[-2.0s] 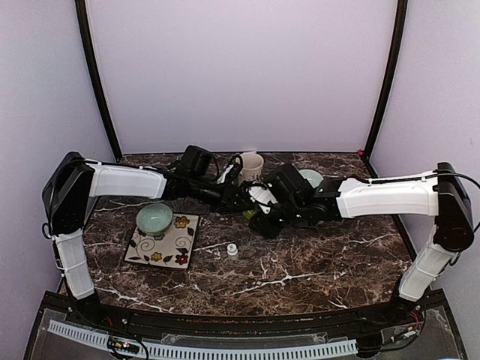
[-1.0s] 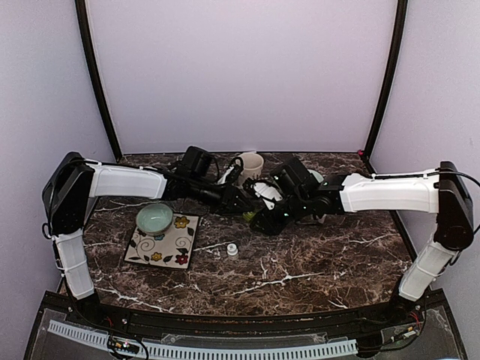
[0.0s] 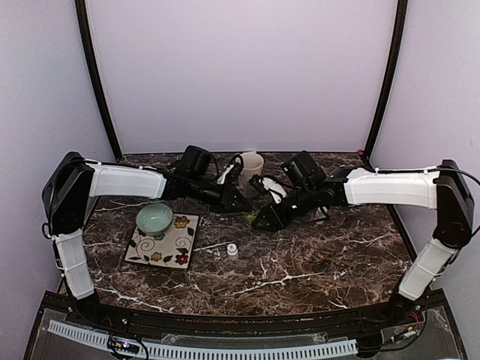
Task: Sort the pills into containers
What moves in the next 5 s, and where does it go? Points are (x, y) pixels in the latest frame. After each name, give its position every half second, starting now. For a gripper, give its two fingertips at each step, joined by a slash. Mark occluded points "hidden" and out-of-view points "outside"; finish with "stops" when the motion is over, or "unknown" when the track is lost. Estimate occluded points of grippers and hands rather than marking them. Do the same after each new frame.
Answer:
green pill organizer: (259, 220) (256, 220) (257, 220) (259, 219) (259, 219) (259, 219) (269, 236) (283, 262) (286, 272) stops
robot's left gripper: (250, 210)/(251, 209) (250, 209)/(251, 208) (248, 213)/(255, 208) (247, 215)/(251, 212) (247, 215)/(251, 212) (248, 215)/(252, 212) (248, 215)/(251, 212) (249, 214)/(250, 214) (248, 217)/(249, 217) (247, 221)/(251, 220) (246, 224)/(251, 223)
robot's right gripper: (253, 226)/(261, 220) (250, 226)/(257, 220) (253, 225)/(261, 219) (253, 224)/(261, 217) (253, 224)/(261, 217) (252, 225)/(262, 217) (253, 224)/(263, 216) (255, 223)/(266, 214) (270, 222)/(281, 213) (286, 251)/(299, 238) (281, 275)/(293, 258)

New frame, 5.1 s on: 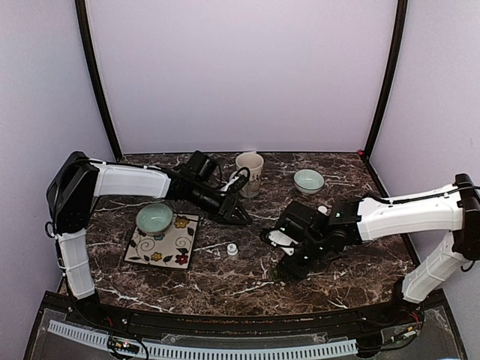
green pill organizer: (286, 272) (286, 272) (284, 270) (283, 267) (283, 265) (283, 262) (274, 246) (264, 229) (260, 225) stops
robot's left gripper: (246, 224)/(251, 223) (240, 225)/(245, 223) (239, 225)/(244, 224) (237, 227)/(242, 225) (236, 226)/(241, 225) (236, 226)/(241, 225) (234, 223)/(239, 221) (228, 214)/(235, 212) (225, 208)/(233, 206) (223, 206)/(231, 205) (222, 203)/(232, 201)
robot's right gripper: (280, 276)/(292, 258) (282, 283)/(294, 261) (284, 283)/(295, 262) (284, 277)/(293, 261) (283, 275)/(294, 257) (283, 273)/(290, 263) (265, 256)/(274, 249) (258, 227)/(269, 226) (253, 224)/(264, 225) (248, 224)/(267, 226) (255, 208)/(273, 210)

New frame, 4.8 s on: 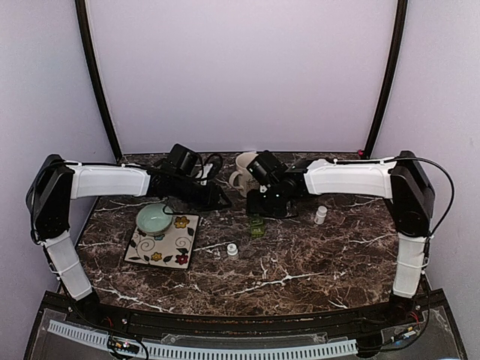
robot's left gripper: (222, 206)/(230, 205) (231, 199)/(242, 198) (237, 215)/(247, 216) (235, 216)/(245, 217) (235, 217)/(246, 218) (237, 216)/(248, 216) (237, 216)/(250, 217) (235, 219)/(249, 219) (233, 223)/(247, 223) (230, 220)/(245, 219) (229, 214)/(246, 214)
robot's right gripper: (247, 211)/(266, 214) (275, 214)/(288, 215) (275, 220)/(279, 221) (268, 218)/(272, 218) (263, 217)/(267, 218) (258, 216)/(261, 217) (253, 215)/(256, 216) (249, 218)/(252, 219) (247, 222)/(249, 223) stops

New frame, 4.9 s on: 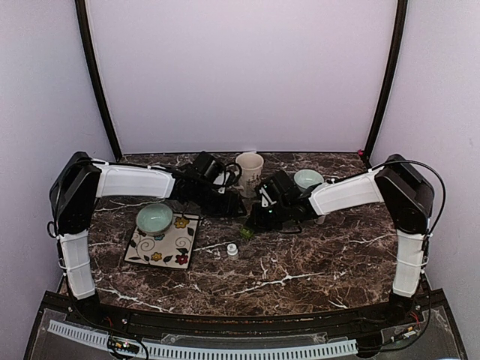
robot's left gripper: (229, 214)/(246, 214) (233, 217)/(249, 216) (229, 218)/(246, 218) (227, 217)/(244, 217) (223, 217)/(240, 218) (221, 219)/(239, 220) (222, 222)/(239, 222) (222, 221)/(239, 222) (221, 220)/(238, 221) (221, 218)/(238, 219) (220, 211)/(238, 212)
robot's right gripper: (247, 225)/(249, 225) (245, 225)/(252, 226) (244, 225)/(252, 226) (243, 225)/(251, 227) (243, 225)/(251, 226) (243, 225)/(251, 227) (243, 225)/(251, 227) (240, 220)/(249, 222) (241, 218)/(250, 220) (244, 212)/(255, 213) (242, 204)/(252, 204)

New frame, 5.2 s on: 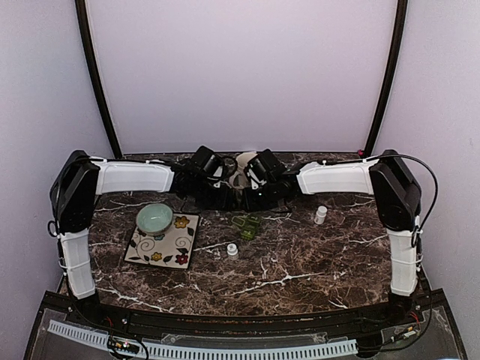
robot's left gripper: (219, 207)/(237, 207) (211, 195)/(229, 195) (209, 197)/(227, 197) (208, 197)/(226, 197) (208, 199)/(225, 199) (208, 198)/(226, 199) (206, 197)/(224, 197) (194, 194)/(212, 196) (180, 184)/(199, 187) (176, 186)/(194, 189) (175, 187)/(194, 190)
robot's right gripper: (242, 206)/(251, 205) (243, 208)/(250, 207) (250, 212)/(256, 211) (256, 218)/(262, 216) (259, 221)/(265, 219) (259, 223)/(266, 221) (263, 212)/(272, 210) (261, 197)/(273, 193) (221, 232)/(235, 223) (224, 247)/(238, 237) (227, 252)/(240, 242)

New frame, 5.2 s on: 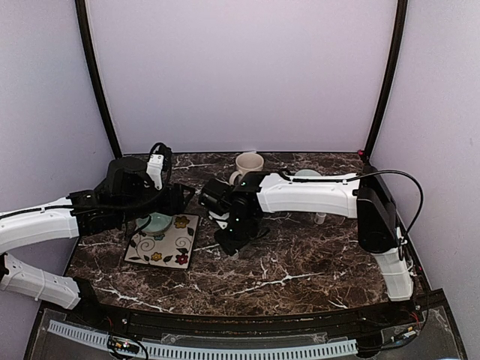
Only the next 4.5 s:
small white pill bottle: (233, 251) (233, 251) (233, 251) (241, 236) (248, 211) (245, 195) (241, 189) (239, 183) (240, 184) (240, 187)
robot's left gripper: (175, 187)/(194, 190) (176, 187)/(194, 191) (175, 186)/(194, 190) (178, 189)/(196, 192) (208, 192)/(223, 196) (226, 183)/(233, 182) (234, 190)/(236, 187) (237, 190)/(236, 187) stops
robot's right gripper: (227, 251)/(240, 242) (227, 252)/(238, 244) (229, 251)/(235, 246) (238, 244)/(244, 241) (250, 199)/(256, 199) (252, 186)/(255, 188) (248, 184)/(251, 186) (246, 179)/(248, 182) (246, 180)/(248, 184) (246, 183)/(247, 186)

